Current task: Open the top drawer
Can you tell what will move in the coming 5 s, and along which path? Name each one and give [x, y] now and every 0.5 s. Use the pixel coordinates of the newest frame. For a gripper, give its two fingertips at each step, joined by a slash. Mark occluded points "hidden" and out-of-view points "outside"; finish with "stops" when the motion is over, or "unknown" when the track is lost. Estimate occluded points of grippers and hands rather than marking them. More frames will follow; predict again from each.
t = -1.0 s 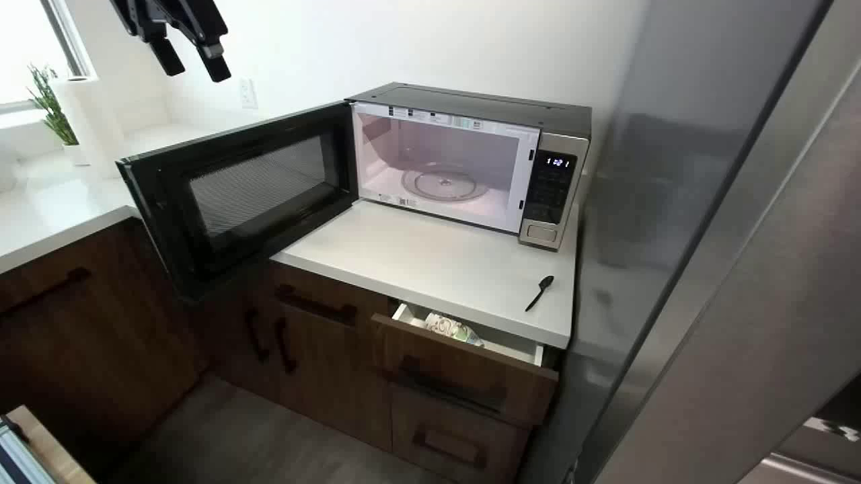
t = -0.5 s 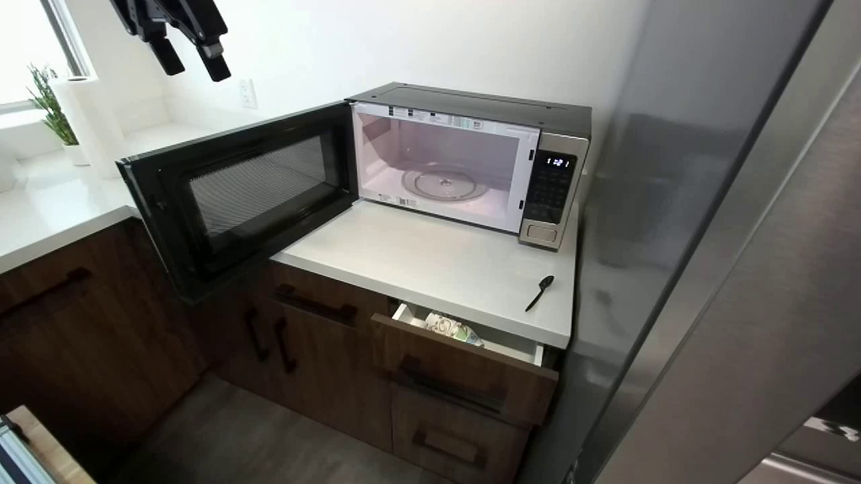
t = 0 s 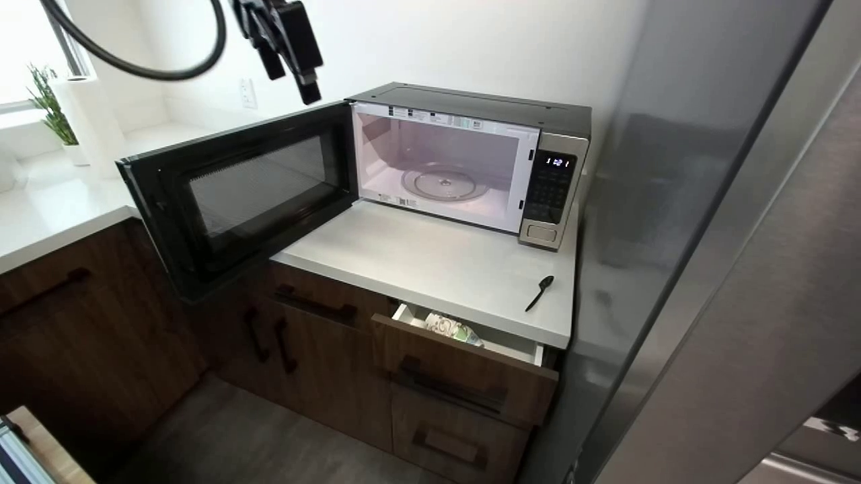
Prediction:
wood-front drawer with white interior: [465, 364] [465, 364] [465, 364] [465, 364] [465, 364] [465, 364] [465, 364] [465, 365] [464, 368] [463, 370] [458, 381]
gripper: [318, 104]/[285, 82] [385, 201]/[370, 163] [383, 222]/[374, 183] [415, 260]/[420, 221] [457, 296]/[463, 278] [464, 298]/[467, 292] [466, 324]/[466, 324] [471, 335]/[471, 335] [470, 344]/[471, 344] [470, 353]/[471, 352] [463, 377]/[463, 376]

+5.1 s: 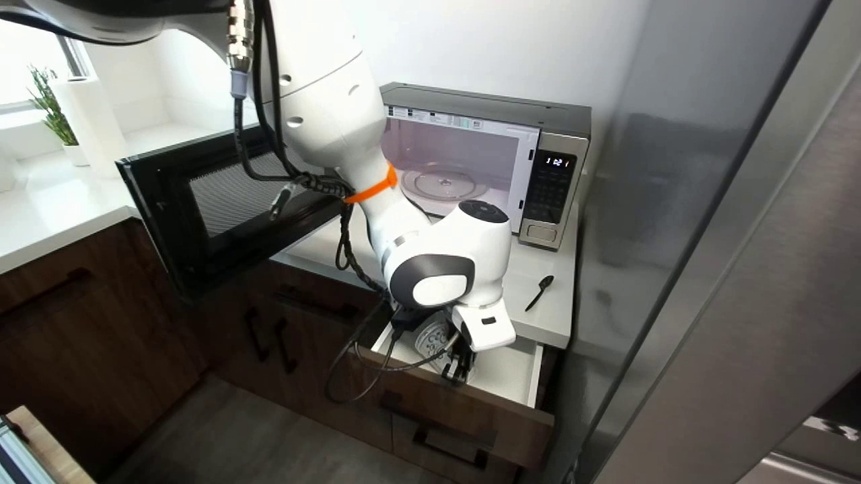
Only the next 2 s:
wood-front drawer with white interior: [456, 384] [446, 401] stops
patterned paper cup: [439, 344] [430, 367] [427, 381] [421, 386] [421, 386]
gripper: [460, 385]/[460, 385] [452, 417]/[452, 416] [474, 359]/[474, 359] [474, 366]/[474, 365] [457, 365]/[455, 344]

